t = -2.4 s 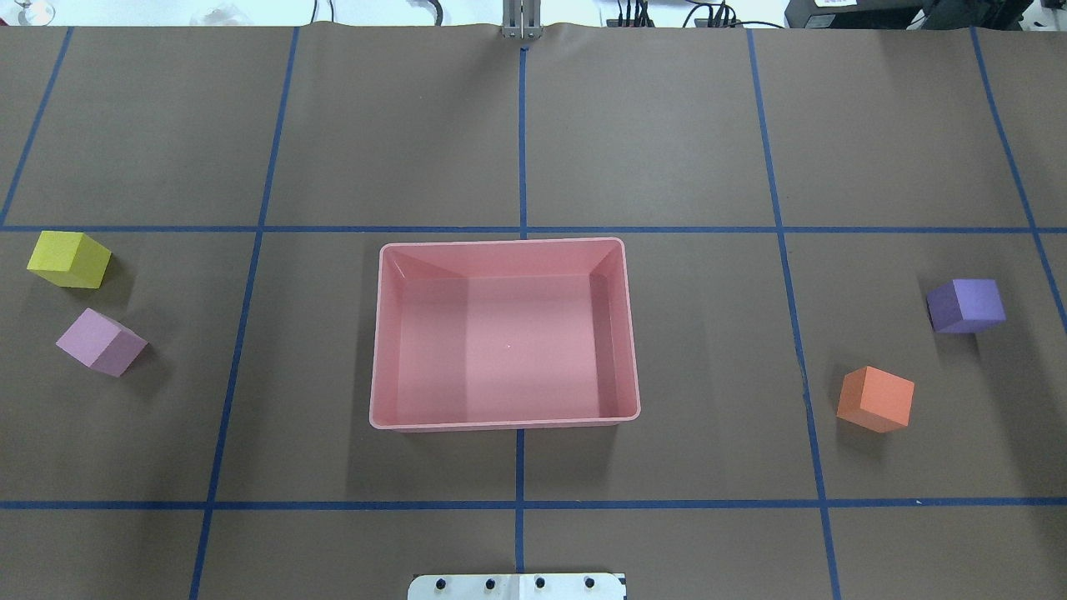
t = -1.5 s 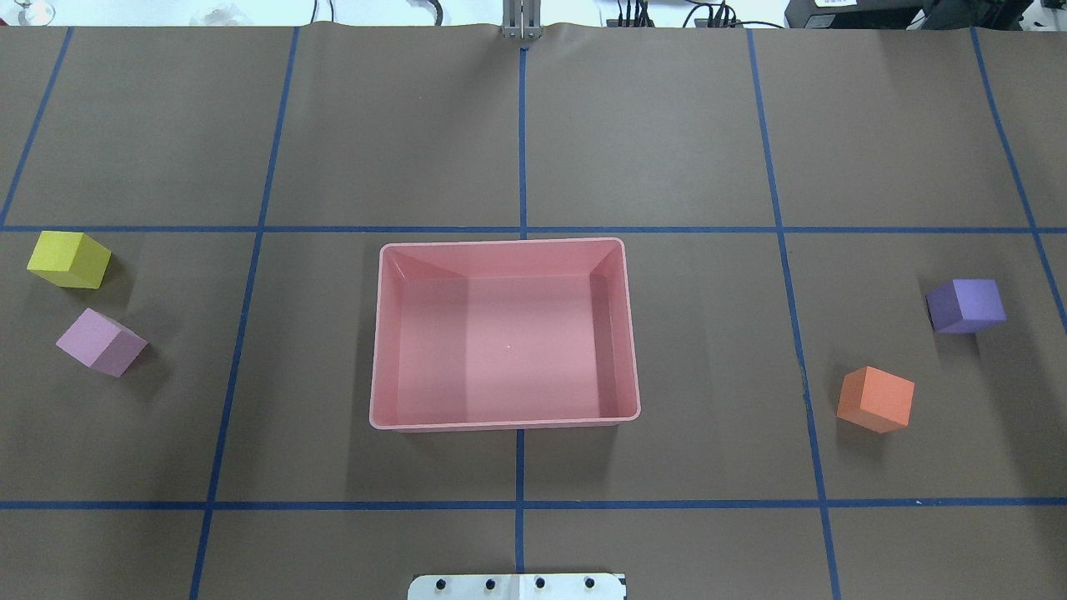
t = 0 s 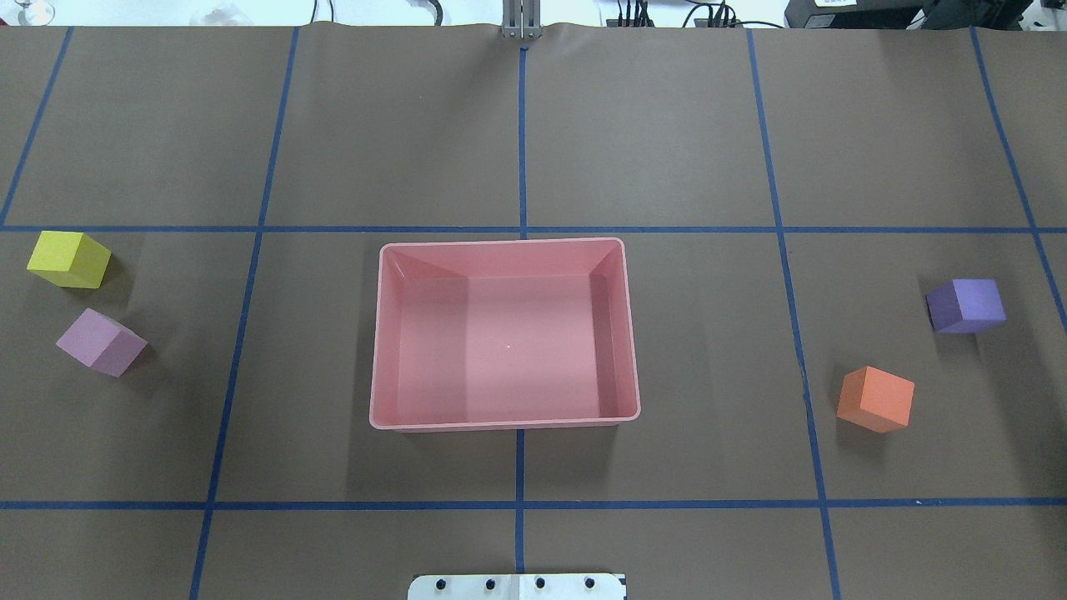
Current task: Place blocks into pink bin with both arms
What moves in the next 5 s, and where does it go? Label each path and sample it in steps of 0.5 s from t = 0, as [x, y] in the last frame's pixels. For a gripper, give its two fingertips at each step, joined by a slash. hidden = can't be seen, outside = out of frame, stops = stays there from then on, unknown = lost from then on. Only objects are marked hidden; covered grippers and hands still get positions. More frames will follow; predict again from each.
yellow block: [70, 258] [70, 258] [70, 258] [71, 258] [82, 255] [185, 227] [288, 200] [424, 263] [470, 318] [477, 327] [477, 327]
robot's left gripper: outside [8, 227]/[65, 236] [25, 240]/[82, 249] [41, 252]/[94, 263] [61, 251]/[96, 260] [106, 192]/[145, 199] [258, 181]/[301, 180] [406, 256]/[451, 253] [401, 274]/[475, 280] [208, 190]/[285, 219] [146, 158]/[225, 191]
robot's right gripper: outside outside outside outside outside outside outside outside [1061, 219]/outside [983, 243]/[1055, 256] [874, 305]/[947, 323]

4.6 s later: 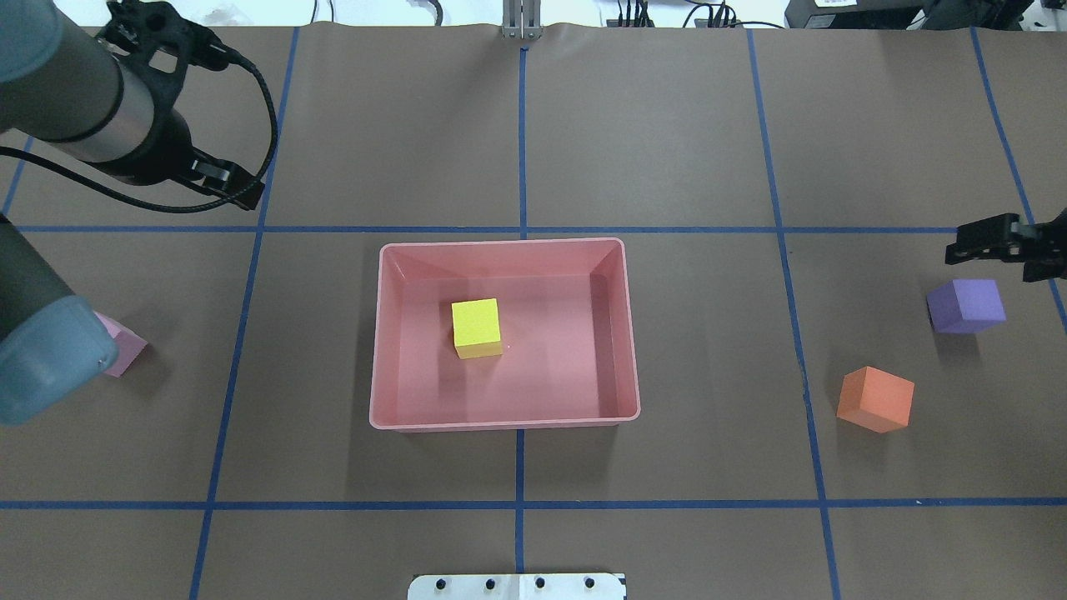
orange block: [875, 398] [875, 398] [875, 398] [875, 398] [874, 398] [861, 389] [780, 335] [661, 287] [584, 307] [560, 288] [560, 288]
robot's left gripper: [172, 171]/[250, 202] [145, 158]/[224, 190] [147, 159]/[226, 192] [149, 161]/[228, 193] [150, 162]/[229, 194] [149, 162]/[228, 194] [137, 166]/[213, 200] [61, 187]/[129, 224] [32, 229]/[87, 265] [3, 268]/[57, 299] [19, 291]/[70, 318]
robot's right gripper: [950, 257]/[1023, 272] [864, 324]/[936, 342] [862, 363]/[929, 381] [852, 370]/[916, 387] [849, 386]/[914, 400] [844, 382]/[888, 391] [756, 310]/[800, 324] [638, 257]/[686, 272] [555, 260]/[614, 274] [558, 238]/[635, 243] [660, 175]/[739, 170]

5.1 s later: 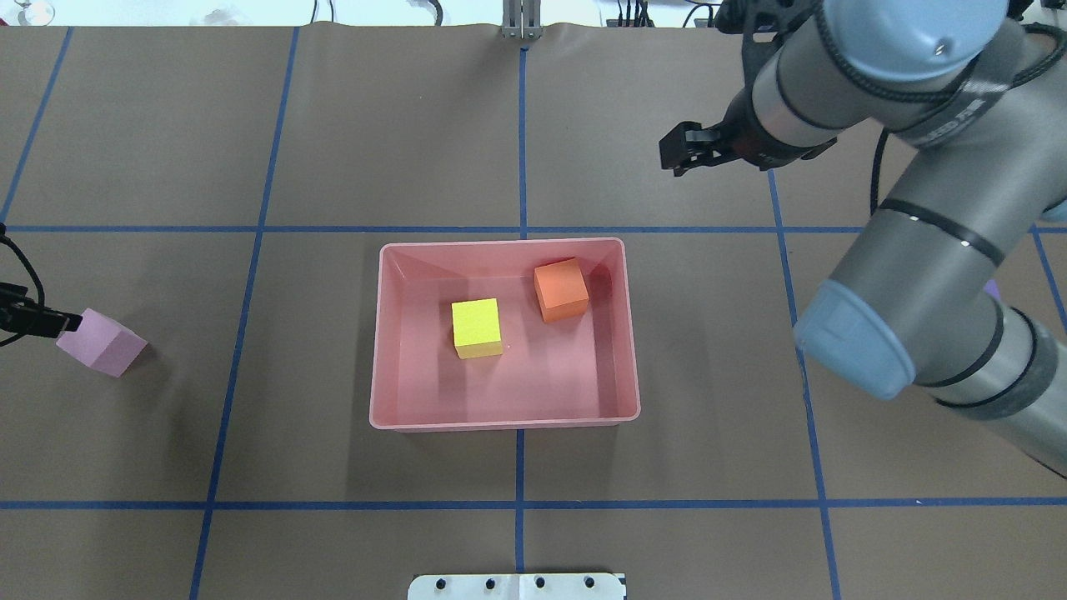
light pink block: [102, 342] [102, 342] [102, 342] [103, 342] [113, 343] [151, 322] [232, 263] [364, 278] [495, 313] [556, 364] [570, 378]
robot's left gripper: [24, 294]/[75, 322] [53, 314]/[101, 343] [63, 326]/[111, 356] [72, 339]/[119, 369] [90, 348]/[124, 371] [123, 333]/[152, 352] [204, 277]/[242, 291] [342, 292]/[388, 300] [473, 342]/[521, 347] [498, 344]/[574, 352] [359, 281]/[436, 304]
robot's right gripper: [676, 170]/[754, 164] [769, 150]/[845, 137] [808, 155]/[883, 139] [843, 171]/[915, 152] [873, 177]/[944, 156] [945, 181]/[1014, 155] [1014, 217]/outside [1051, 267]/outside [1051, 270]/outside [1019, 271]/outside [965, 291]/[1023, 286]

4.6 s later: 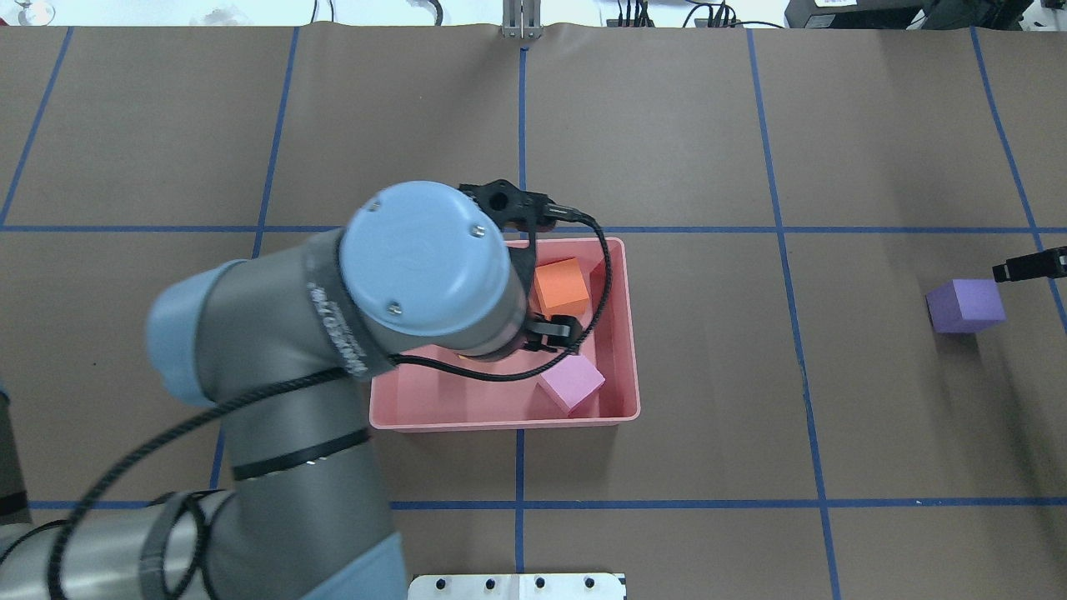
purple block: [965, 305] [965, 305] [965, 305] [965, 305] [950, 296] [883, 247] [796, 194] [671, 206] [586, 262] [537, 332] [522, 359]
robot's left gripper: [468, 329]/[549, 342] [345, 275]/[422, 298] [337, 272]/[414, 296] [336, 272]/[413, 296] [325, 258]/[401, 284] [197, 196]/[270, 229] [28, 177]/[102, 207] outside/[21, 195] outside/[17, 197] stops
robot's right gripper: [1000, 275]/[1059, 266] [961, 298]/[1018, 292] [948, 298]/[1003, 294] [937, 308]/[990, 302] [932, 301]/[969, 297] [868, 247]/[907, 245] [765, 183]/[808, 190] [641, 193]/[686, 205] [560, 251]/[606, 264] [534, 276]/[599, 292] [574, 230]/[647, 241]

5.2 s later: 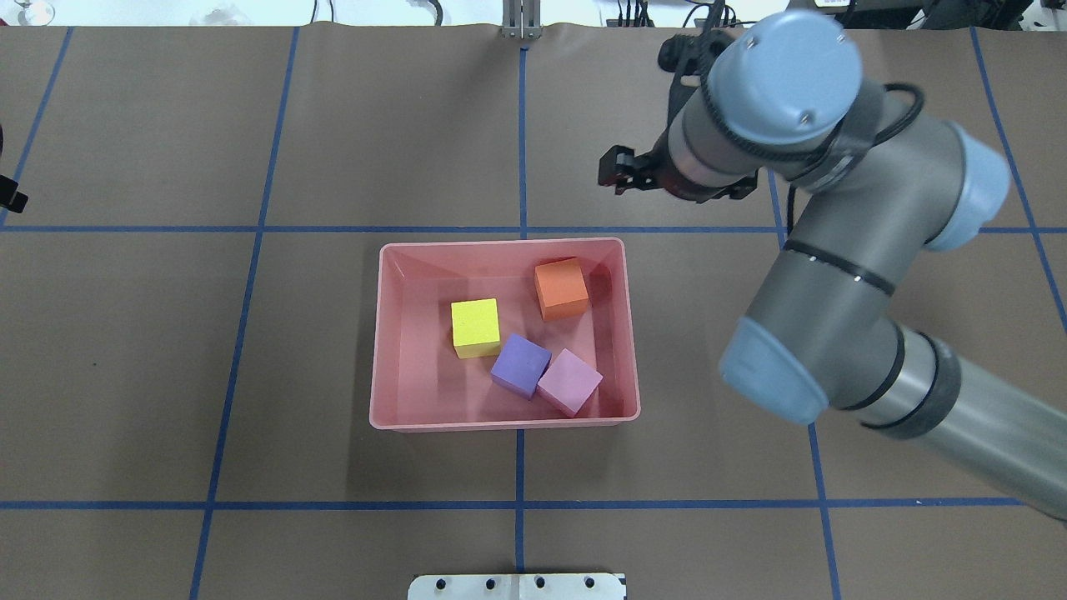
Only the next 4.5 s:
robot's left gripper: outside/[19, 205] outside outside outside outside outside stops
robot's right gripper: [624, 187]/[698, 194] [801, 130]/[874, 119] [987, 132]/[1055, 113] outside outside outside outside stops

